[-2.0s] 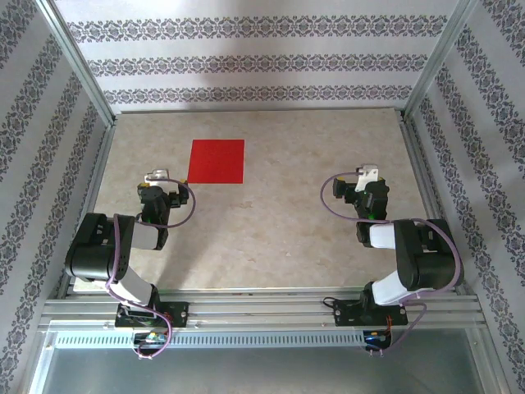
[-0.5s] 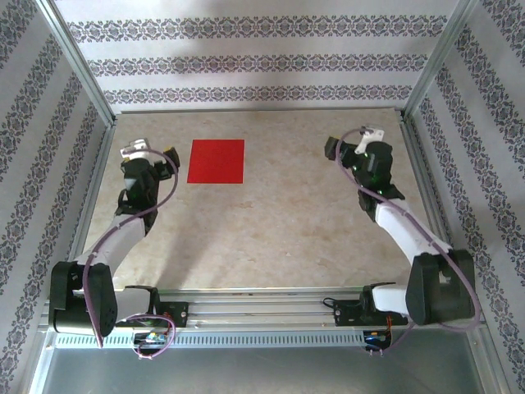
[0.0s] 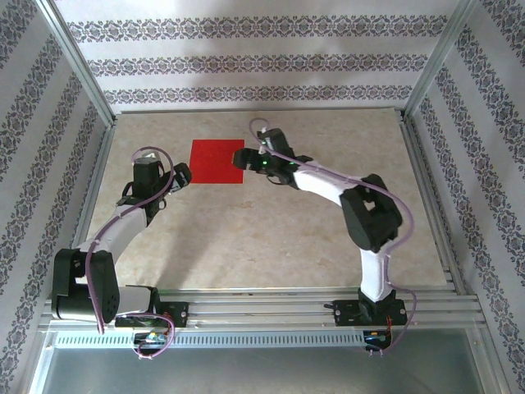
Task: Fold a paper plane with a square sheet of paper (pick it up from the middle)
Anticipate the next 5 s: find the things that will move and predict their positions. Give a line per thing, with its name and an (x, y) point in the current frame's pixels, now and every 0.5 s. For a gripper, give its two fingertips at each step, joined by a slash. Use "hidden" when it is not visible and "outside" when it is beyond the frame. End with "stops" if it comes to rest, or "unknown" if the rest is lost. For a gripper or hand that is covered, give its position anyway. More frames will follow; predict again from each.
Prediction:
red paper sheet: (217, 162) (217, 162) (227, 180) (241, 205) (249, 218) (249, 218) (250, 218) (250, 218) (250, 217) (255, 209) (264, 197)
robot's left gripper: (159, 182)/(184, 170) (163, 188)/(187, 176) (170, 190)/(193, 178) (193, 205)/(216, 195) (224, 208)/(252, 203) (237, 216)/(261, 216) (240, 217)/(262, 217) (241, 218)/(259, 217) (240, 217)/(259, 217) (243, 218)/(254, 218) (257, 197)/(263, 195)
robot's right gripper: (239, 158)/(258, 162) (224, 164)/(238, 168) (226, 177)/(240, 180) (254, 226)/(270, 229) (282, 191)/(303, 200) (304, 195)/(328, 206) (304, 195)/(328, 206) (304, 195)/(328, 206) (304, 195)/(328, 206) (304, 195)/(328, 206) (296, 188)/(315, 197)

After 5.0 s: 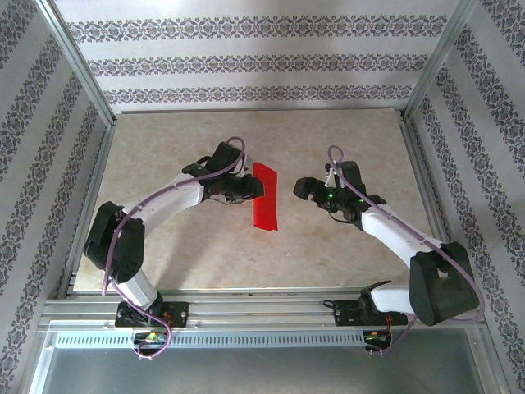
red paper sheet: (264, 197) (260, 213) (257, 215) (256, 215) (255, 214) (251, 215) stops
robot's left gripper: (257, 197)/(263, 195) (250, 213)/(256, 210) (245, 215)/(251, 212) (234, 215)/(248, 210) (236, 215)/(250, 213) (234, 216)/(244, 215) stops
robot's right gripper: (296, 188)/(315, 197) (274, 208)/(283, 212) (262, 212)/(264, 213) (262, 216)/(265, 217) (261, 216)/(264, 218) (272, 199)/(279, 204) (274, 205)/(280, 210) (270, 207)/(277, 211) stops

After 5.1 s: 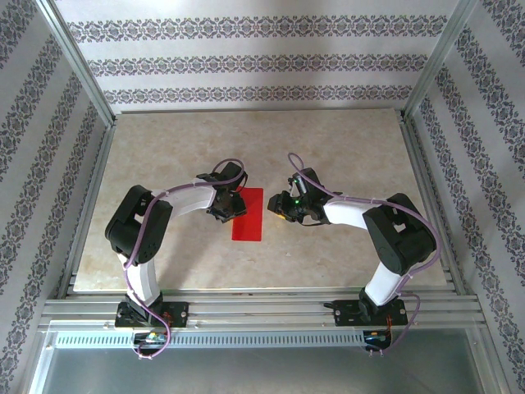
robot's left gripper: (232, 219)/(240, 215) (232, 218)/(241, 215) (232, 219)/(240, 216) (232, 219)/(240, 216) (232, 219)/(240, 216) (228, 208)/(239, 205) (242, 211)/(248, 209) (239, 215)/(243, 214) (232, 214)/(235, 213) (241, 224)/(243, 223) (229, 235)/(232, 234)
robot's right gripper: (269, 208)/(275, 212) (268, 208)/(274, 212) (261, 208)/(267, 211) (253, 210)/(257, 212) (254, 214)/(257, 215) stops

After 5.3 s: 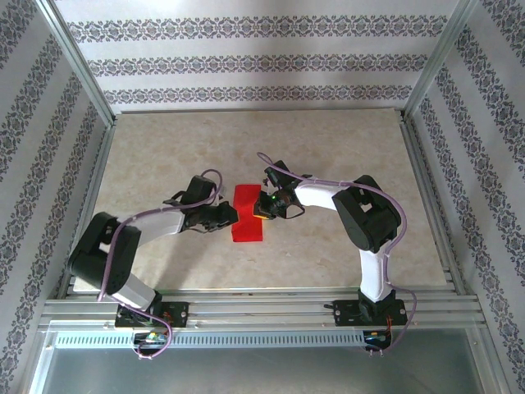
robot's left gripper: (236, 221)/(238, 220) (236, 239)/(237, 238) (229, 221)/(231, 220) (244, 204)/(244, 204) (239, 204)/(239, 204) (229, 188)/(230, 187) (238, 196)/(239, 195) (234, 195)/(235, 195) (223, 185)/(224, 184) (227, 195)/(229, 194) (237, 227)/(238, 226)

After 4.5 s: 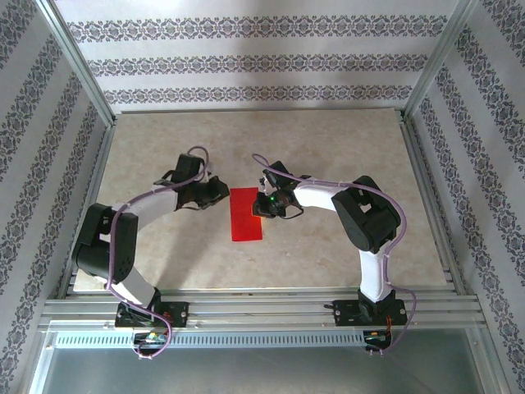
red paper sheet: (246, 214) (246, 214) (246, 214) (246, 214) (246, 214) (250, 217) (253, 218) stops
robot's left gripper: (228, 195)/(229, 194) (237, 227)/(238, 227) (232, 238)/(233, 237) (235, 232)/(236, 232) (231, 245)/(232, 245) (234, 216)/(238, 214) (245, 216)/(249, 215) (241, 219)/(244, 218) (242, 220)/(244, 218) stops
robot's right gripper: (257, 216)/(258, 216) (257, 216)/(258, 216) (257, 216)/(258, 216) (257, 216)/(258, 216) (257, 216)/(258, 216) (261, 215)/(268, 217) (274, 220)/(283, 225) (270, 224)/(279, 230) (267, 232)/(275, 237) (263, 234)/(269, 238) (268, 237)/(268, 237)

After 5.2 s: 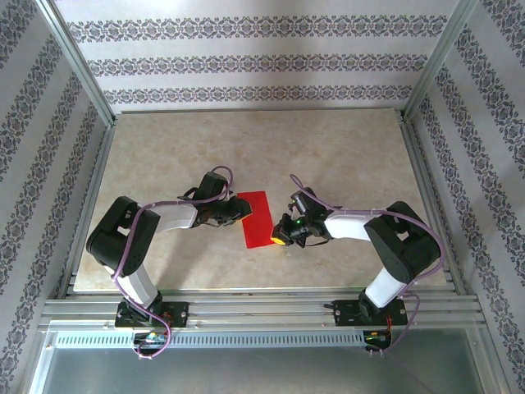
robot's right gripper: (272, 238)/(273, 238) (275, 237)/(276, 238) (273, 232)/(276, 234) (276, 236)/(278, 237) (272, 230)/(272, 230) (261, 228)/(261, 228) (261, 223)/(261, 223) (259, 220)/(259, 221) stops

